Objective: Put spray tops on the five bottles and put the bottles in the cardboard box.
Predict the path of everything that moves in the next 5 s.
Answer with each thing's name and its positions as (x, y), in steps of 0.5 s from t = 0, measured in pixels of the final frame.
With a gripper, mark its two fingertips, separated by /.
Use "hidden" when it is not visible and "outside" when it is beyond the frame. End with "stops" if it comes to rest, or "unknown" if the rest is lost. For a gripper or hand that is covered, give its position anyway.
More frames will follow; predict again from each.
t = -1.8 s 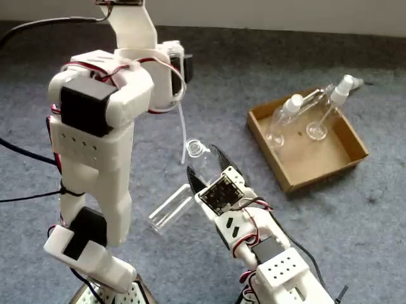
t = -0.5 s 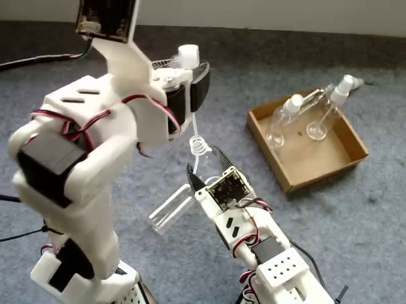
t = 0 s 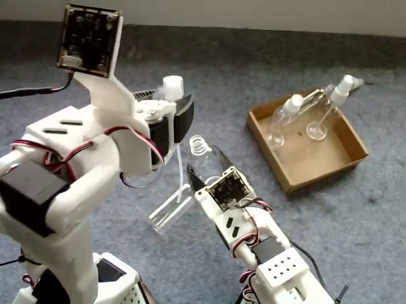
white spray top with tube: (176, 123) (190, 119) (173, 131) (177, 146) (152, 91) (159, 103) (166, 115) (193, 141) (198, 142) (201, 139) (207, 138)
clear plastic bottle: (207, 165) (207, 165) (207, 165) (207, 165) (207, 165) (207, 165) (207, 165) (207, 165) (207, 165) (210, 163) (215, 163)
left gripper: (162, 90)/(192, 95) (178, 89)/(206, 92) (159, 99)/(189, 105) (165, 120)/(190, 124) (131, 68)/(161, 67) (137, 84)/(166, 81) (144, 100)/(171, 96) (177, 124)/(200, 126) (183, 137)/(214, 142) (176, 145)/(199, 150) (171, 154)/(182, 157)
right gripper: (188, 164)/(213, 146) (188, 164)/(213, 146) (188, 164)/(213, 146) (188, 164)/(213, 146) (188, 163)/(212, 145) (187, 164)/(212, 145) (187, 164)/(212, 146) (188, 165)/(212, 147) (188, 165)/(213, 146) (192, 163)/(217, 145) (198, 162)/(224, 146)

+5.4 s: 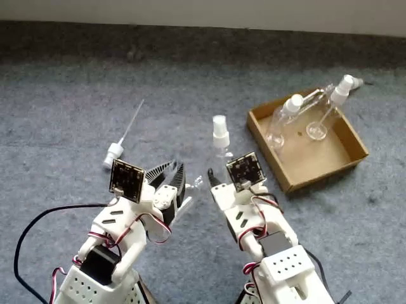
white spray top with tube: (221, 141) (223, 110) (188, 118) (191, 116) (191, 117) (194, 115) (194, 110) (181, 127) (200, 135) (261, 116) (334, 120)
clear plastic bottle: (224, 167) (225, 141) (195, 150) (195, 146) (195, 146) (200, 146) (200, 142) (185, 148) (194, 143) (254, 125) (324, 131)
left gripper: (175, 161)/(183, 163) (203, 182)/(211, 186) (204, 183)/(211, 187) (185, 165)/(193, 168) (173, 153)/(181, 156) (177, 156)/(185, 159) (191, 175)/(199, 178) (198, 182)/(205, 187) (190, 163)/(197, 166) (186, 158)/(193, 161) (186, 158)/(193, 161)
right gripper: (209, 168)/(237, 157) (206, 134)/(234, 123) (174, 144)/(204, 128) (173, 139)/(207, 124) (175, 141)/(207, 126) (180, 141)/(211, 126) (178, 136)/(211, 120) (162, 144)/(192, 124) (174, 140)/(204, 122) (235, 123)/(269, 116) (311, 120)/(347, 124)

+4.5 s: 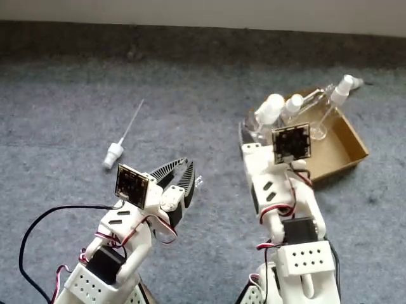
white spray top with tube: (268, 114) (339, 121) (364, 126) (363, 125) (362, 120) (359, 117) (360, 116) (364, 112) (368, 107) (359, 103) (353, 103)
clear plastic bottle: (260, 123) (328, 132) (348, 141) (346, 142) (345, 140) (342, 138) (341, 137) (345, 134) (350, 131) (348, 130) (343, 130)
right gripper: (242, 121)/(276, 115) (315, 120)/(352, 125) (339, 128)/(373, 137) (338, 131)/(370, 140) (337, 129)/(368, 138) (334, 127)/(365, 136) (334, 126)/(364, 135) (334, 123)/(368, 133) (334, 121)/(373, 130) (333, 122)/(373, 130) (327, 131)/(359, 139)

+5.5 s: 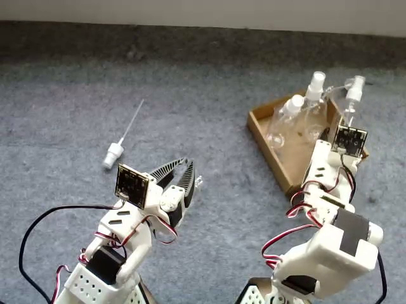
white spray top with tube: (353, 99) (371, 89) (372, 86) (340, 93) (331, 104) (330, 108) (329, 106) (343, 115) (368, 138) (384, 153) (384, 153)
clear plastic bottle: (344, 129) (358, 122) (360, 121) (333, 127) (325, 133) (324, 134) (327, 132) (333, 134) (342, 133) (347, 131) (347, 131)
clear bottle with white spray top: (282, 122) (279, 123) (281, 131) (285, 141) (288, 146) (290, 151) (290, 156) stops
clear bottle with white spray top: (315, 109) (307, 127) (307, 135) (307, 135) (312, 133) (315, 132) (315, 132) (318, 133) stops
left gripper: (186, 158)/(193, 161) (186, 158)/(193, 161) (186, 158)/(193, 161) (186, 158)/(193, 161) (186, 158)/(193, 161) (186, 158)/(193, 161) (186, 158)/(193, 161) (186, 158)/(193, 161) (185, 158)/(192, 160) (165, 151)/(173, 152) (124, 140)/(133, 141)
right gripper: (328, 128)/(359, 137) (339, 122)/(371, 129) (339, 121)/(372, 128) (313, 129)/(347, 133) (307, 138)/(340, 140) (308, 138)/(340, 141) (309, 140)/(346, 143) (313, 143)/(352, 147) (316, 142)/(359, 147) (304, 141)/(350, 145) (262, 152)/(305, 152)

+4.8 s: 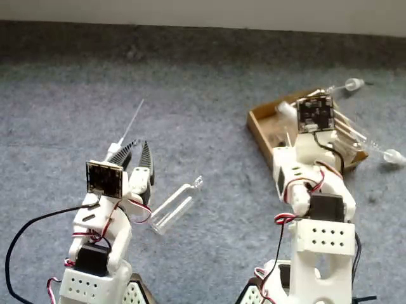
clear plastic bottle: (174, 206) (174, 206) (174, 206) (174, 206) (174, 205) (178, 203) (181, 206) (180, 209) (178, 212) (187, 224) (189, 225)
left gripper: (138, 140)/(145, 141) (110, 148)/(119, 149) (88, 158)/(96, 159) (77, 159)/(86, 159) stops
right gripper: (284, 142)/(330, 143) (239, 155)/(281, 155) (201, 165)/(240, 163) (167, 188)/(205, 186) (166, 199)/(198, 194) (179, 194)/(205, 189) (187, 199)/(207, 192) (180, 201)/(209, 197) (174, 204)/(211, 202) (185, 207)/(222, 206) (199, 201)/(231, 193)

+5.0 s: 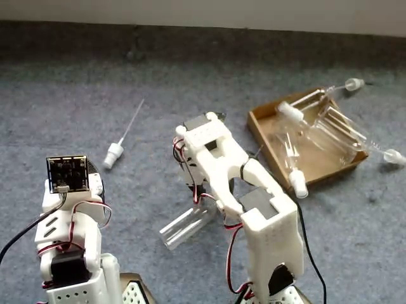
clear plastic bottle: (189, 225) (189, 225) (189, 225) (189, 225) (190, 228) (193, 233) (205, 201) (228, 183) (230, 191) (232, 199) (235, 202)
left gripper: (79, 158)/(88, 159) (80, 158)/(88, 159) (82, 158)/(91, 159) (82, 158)/(91, 159) (82, 158)/(91, 159) (82, 158)/(91, 159) (84, 158)/(93, 159) (87, 159)/(96, 160) (92, 160)/(101, 160) (96, 160)/(105, 161) (96, 160)/(105, 161)
right gripper: (199, 201)/(231, 193) (195, 191)/(230, 190) (181, 189)/(215, 178) (180, 195)/(209, 189) (178, 217)/(213, 216) (185, 229)/(213, 225) (190, 199)/(224, 192) (217, 187)/(244, 177) (222, 201)/(246, 189) (227, 215)/(249, 201) (229, 215)/(251, 201)

